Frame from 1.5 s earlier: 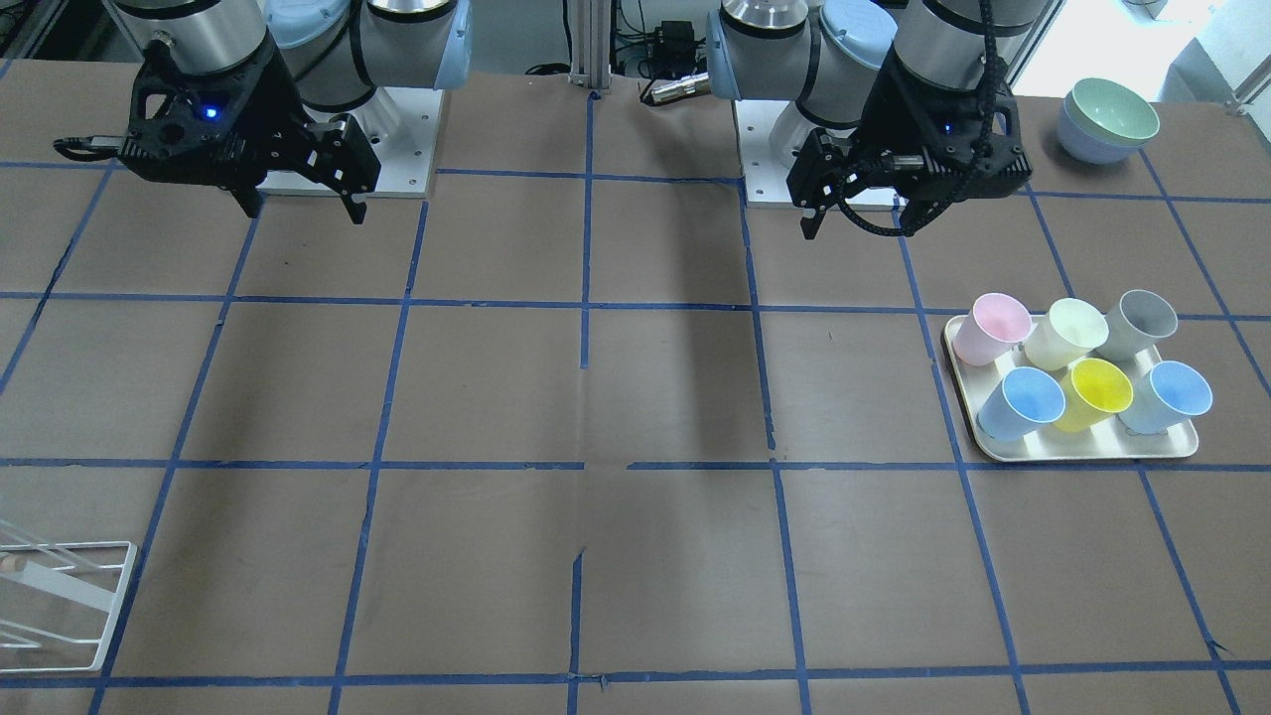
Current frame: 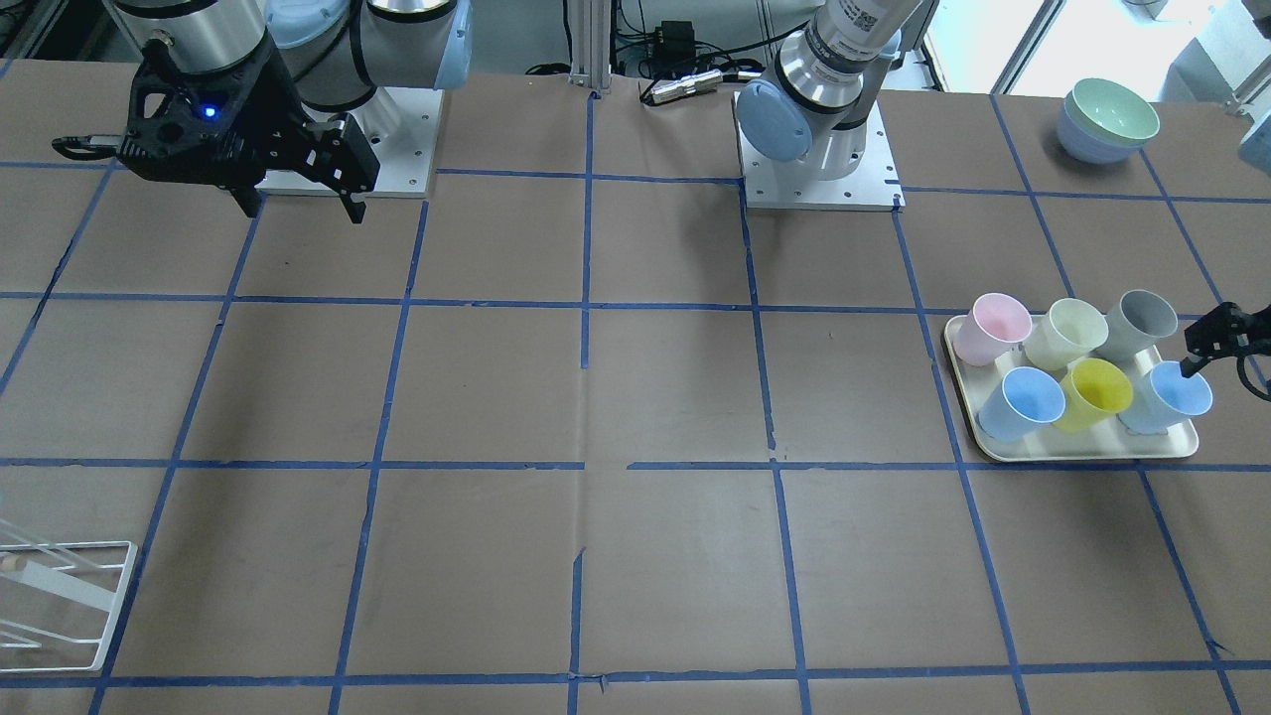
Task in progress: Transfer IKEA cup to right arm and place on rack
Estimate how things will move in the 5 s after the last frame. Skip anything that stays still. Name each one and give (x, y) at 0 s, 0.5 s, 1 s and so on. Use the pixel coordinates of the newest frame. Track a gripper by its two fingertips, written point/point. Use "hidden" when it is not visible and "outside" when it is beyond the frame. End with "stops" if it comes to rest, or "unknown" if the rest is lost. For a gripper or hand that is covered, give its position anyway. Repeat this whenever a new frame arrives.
light blue cup: (1168, 395) (1168, 395) (1169, 395) (1171, 395) (1174, 395) (1159, 381) (1104, 336) (1020, 289) (889, 240) (759, 189) (632, 136)
robot's left gripper: (1268, 389)/(1187, 370) (1241, 408)/(1172, 390) (1219, 414)/(1155, 395) (1199, 413)/(1169, 405) (1193, 407)/(1191, 407) (1237, 390)/(1234, 390) (1186, 340)/(1183, 339) (1026, 312)/(1024, 311) (882, 268)/(881, 267) (764, 218)/(764, 216) (644, 169)/(643, 167)
robot's right gripper: (356, 219)/(262, 214) (356, 220)/(262, 214) (356, 220)/(262, 214) (360, 218)/(266, 213) (371, 214)/(277, 213) (484, 171)/(406, 201) (540, 90)/(490, 159) (482, 64)/(495, 147) (477, 89)/(503, 165) (479, 95)/(505, 172) (480, 107)/(507, 181)

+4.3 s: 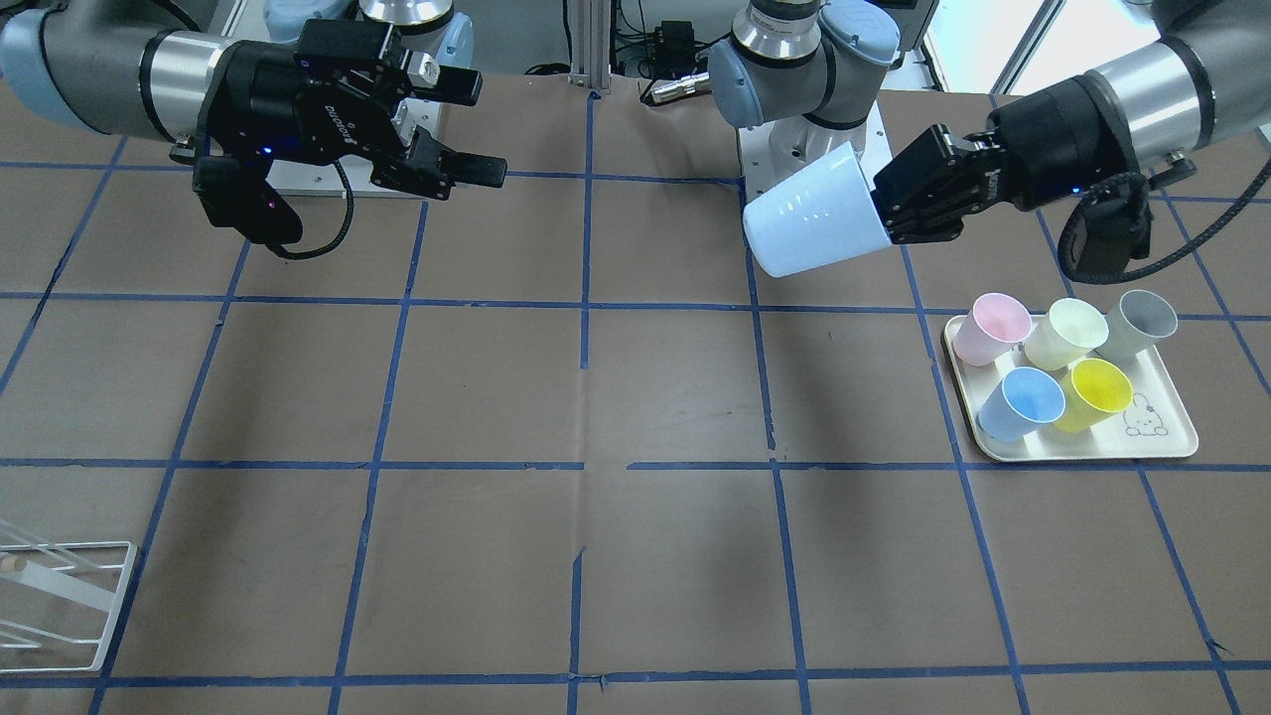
light blue cup: (816, 212) (689, 160) (599, 122) (579, 113) (566, 106) (562, 103) (563, 104) (565, 108) (554, 115) (508, 138) (417, 179)
robot's left gripper: (820, 239)/(820, 237) (695, 193)/(695, 191) (600, 147)/(598, 145) (584, 140)/(582, 138) (576, 133)/(575, 131) (574, 132)/(573, 130) (574, 133)/(573, 131) (576, 137)/(572, 130) (600, 154)/(572, 109) (613, 163)/(580, 112) (698, 239)/(639, 210)
robot's right gripper: (479, 97)/(504, 172) (481, 95)/(507, 172) (474, 107)/(508, 178) (490, 97)/(525, 163) (506, 100)/(539, 159) (507, 94)/(540, 149) (522, 89)/(551, 139) (542, 97)/(562, 133) (513, 107)/(539, 142) (398, 146)/(440, 179) (375, 194)/(373, 218)

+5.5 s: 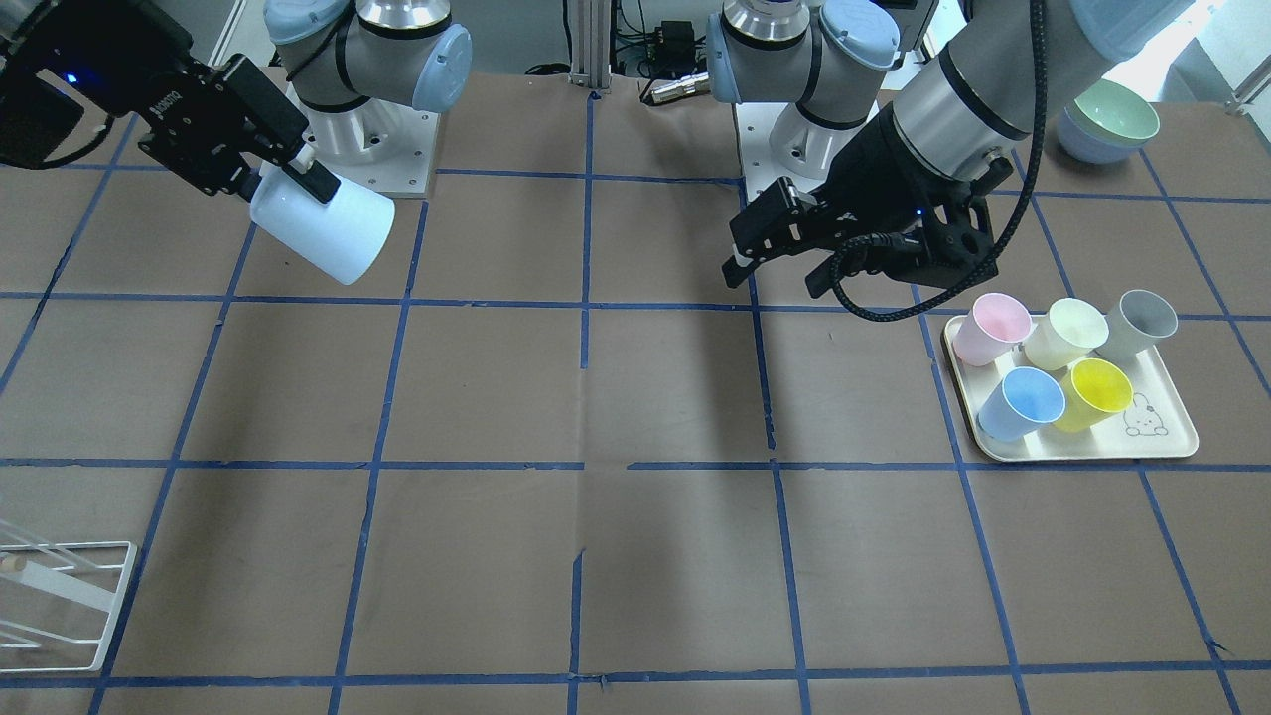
light blue cup: (324, 222) (220, 278) (116, 333) (50, 385) (21, 433) (0, 473) (0, 492) (5, 504) (13, 509) (21, 513) (27, 516)
robot's left gripper: (844, 299)/(764, 296) (919, 298)/(830, 308) (894, 300)/(797, 301) (899, 296)/(800, 297) (900, 292)/(801, 292) (900, 292)/(801, 292) (900, 291)/(801, 292) (911, 284)/(812, 286) stops
robot's right gripper: (300, 203)/(248, 220) (180, 247)/(101, 259) (96, 344)/(9, 352) (26, 387)/outside (4, 424)/outside (2, 450)/outside outside (14, 482)/outside (26, 490)/outside (39, 496)/outside (50, 500)/outside

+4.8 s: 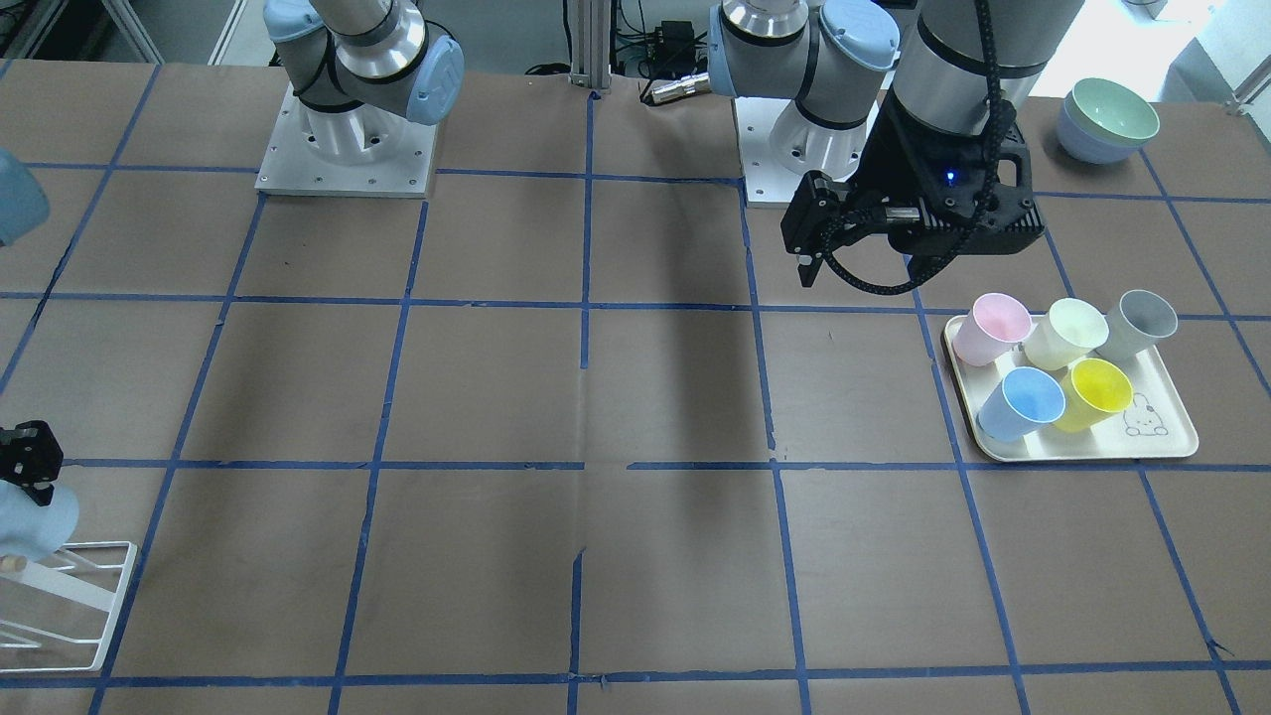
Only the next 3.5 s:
robot's right gripper: (46, 499)/outside (55, 500)/outside (44, 480)/outside (71, 375)/outside (220, 272)/(120, 264) (345, 210)/(248, 209) (362, 187)/(267, 187) (361, 183)/(267, 182)

